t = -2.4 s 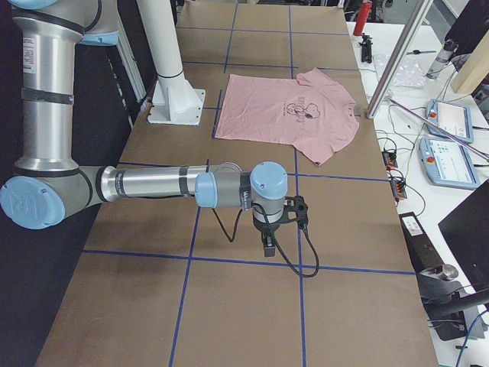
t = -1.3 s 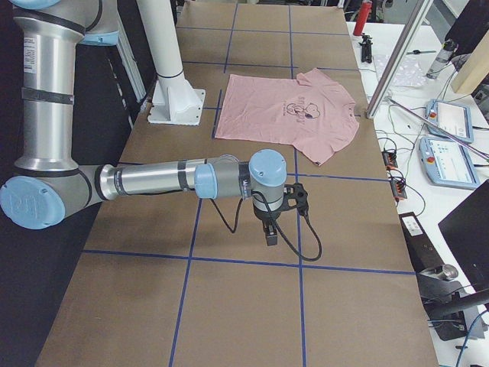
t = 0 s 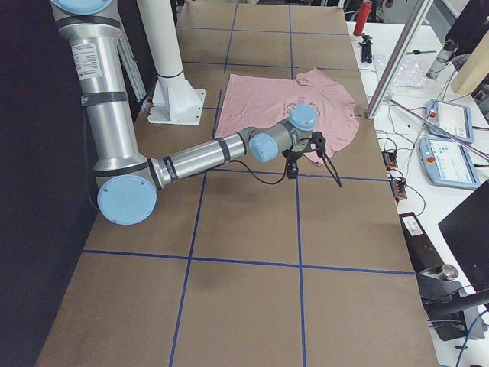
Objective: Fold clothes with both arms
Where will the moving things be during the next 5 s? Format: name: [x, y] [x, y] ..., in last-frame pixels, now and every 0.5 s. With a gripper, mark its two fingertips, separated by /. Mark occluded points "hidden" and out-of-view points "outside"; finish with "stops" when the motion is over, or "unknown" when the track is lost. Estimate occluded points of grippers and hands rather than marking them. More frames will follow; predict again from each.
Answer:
robot's right gripper: [285, 156]/[289, 177] [297, 150]/[296, 169] [310, 138]/[306, 155] [322, 151]/[317, 167] [322, 156]/[319, 169] [321, 160]/[319, 167] [321, 158]/[321, 158] [320, 139]/[320, 139] [324, 135]/[324, 135] [326, 132]/[325, 135] [326, 121]/[324, 133]

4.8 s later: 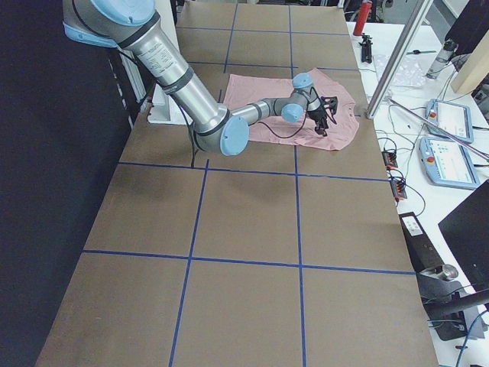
robot's left gripper: outside outside [292, 12]/[289, 17] [311, 40]/[309, 47] [314, 58]/[312, 65] [315, 65]/[314, 70] [316, 67]/[315, 71] [314, 70]/[314, 74] [316, 71]/[316, 72] [310, 83]/[310, 83] [313, 93]/[313, 93]
robot's right gripper: [327, 126]/[325, 135] [323, 115]/[321, 130] [315, 110]/[312, 129] [302, 112]/[298, 131] [301, 111]/[298, 131] [302, 121]/[297, 142] [301, 125]/[297, 145] stops

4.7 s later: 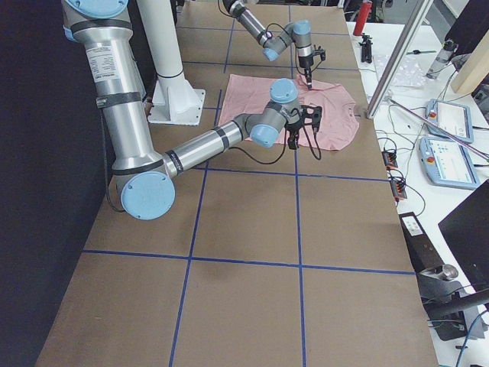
robot's left gripper: [309, 89]/[309, 89] [315, 93]/[315, 93] [321, 91]/[321, 91] [325, 89]/[325, 91] [318, 81]/[318, 84] [297, 73]/[297, 75] [289, 67]/[289, 69] stops
robot's right gripper: [301, 127]/[297, 147] [301, 126]/[297, 146] [302, 122]/[299, 142] [300, 118]/[297, 138] [289, 104]/[284, 123] [256, 97]/[247, 113] [227, 106]/[218, 118] [221, 121]/[211, 132] [220, 126]/[210, 136] [220, 131]/[211, 140] [221, 131]/[212, 139]

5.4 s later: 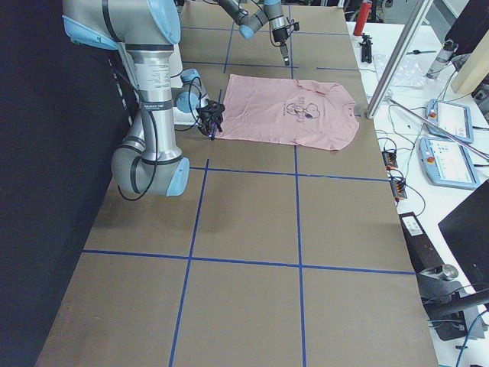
robot's left gripper: [288, 66]/[288, 67] [288, 66]/[288, 67] [283, 64]/[284, 64] [261, 62]/[264, 64] [242, 71]/[246, 75] [235, 73]/[239, 78] [230, 75]/[233, 80] [230, 75]/[232, 79] [230, 77]/[230, 77] [219, 71]/[219, 71] [222, 61]/[222, 61]
robot's right gripper: [221, 132]/[213, 140] [218, 135]/[215, 138] [215, 132]/[215, 132] [216, 127]/[215, 128] [217, 127]/[217, 127] [218, 127]/[217, 127] [218, 127]/[218, 127] [218, 127]/[217, 127] [218, 127]/[218, 127] [216, 125]/[216, 125] [217, 119]/[217, 119]

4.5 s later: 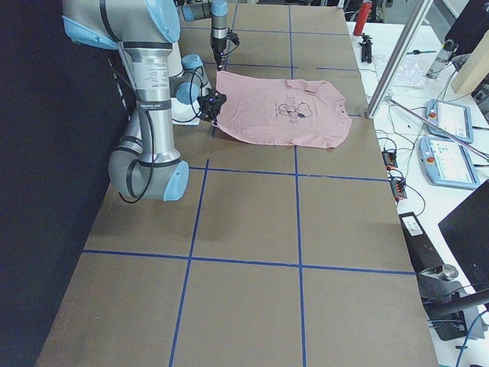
pink printed T-shirt: [281, 112] [285, 111] [290, 110] [299, 111] [302, 110] stops
robot's left gripper: [218, 70]/[218, 70] [224, 60]/[225, 61] [264, 61]/[264, 61] [289, 55]/[289, 55] [305, 61]/[305, 61] [317, 69]/[318, 69] [321, 70]/[321, 71] stops
robot's right gripper: [215, 125]/[215, 125] [219, 118]/[218, 118] [253, 113]/[253, 114] [288, 124]/[288, 124] [317, 128]/[316, 128] [326, 133]/[325, 134] [329, 134]/[329, 134] [330, 135]/[330, 135] [329, 133]/[329, 133] [328, 132]/[328, 134] [333, 128]/[331, 133]

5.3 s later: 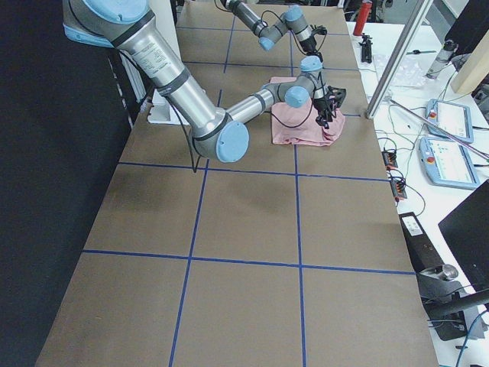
pink printed T-shirt: [306, 112] [306, 112] [306, 112] [306, 112] [306, 112] [306, 112] [306, 112] [302, 113] [280, 117] [258, 122] [237, 127]
robot's left gripper: [320, 70]/[322, 71] [317, 69]/[320, 70] [317, 70]/[320, 71] [317, 70]/[320, 71] [317, 70]/[320, 71] [318, 70]/[320, 70] [317, 69]/[320, 70] [317, 68]/[320, 69] [317, 68]/[320, 68] [317, 68]/[319, 68] [308, 67]/[310, 68]
robot's right gripper: [330, 123]/[327, 129] [300, 125]/[296, 133] [284, 129]/[278, 138] [276, 135]/[269, 143] [274, 137]/[267, 144] [276, 138]/[269, 145] [274, 141]/[273, 142] [276, 139]/[276, 139] [262, 133]/[262, 133] [215, 118]/[215, 118] [182, 116]/[180, 118]

